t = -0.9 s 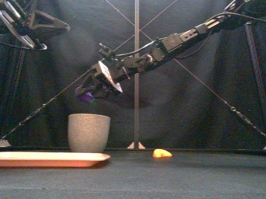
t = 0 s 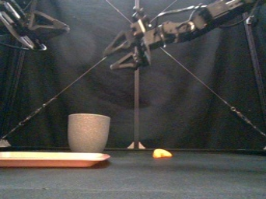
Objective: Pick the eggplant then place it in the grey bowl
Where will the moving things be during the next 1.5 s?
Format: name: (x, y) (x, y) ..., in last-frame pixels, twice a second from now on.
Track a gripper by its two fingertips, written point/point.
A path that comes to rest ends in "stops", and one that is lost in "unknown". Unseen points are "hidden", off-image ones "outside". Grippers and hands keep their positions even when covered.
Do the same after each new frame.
right gripper: (104, 55)/(111, 67) (160, 25)/(156, 43) (204, 9)/(192, 30) (220, 11)/(207, 32)

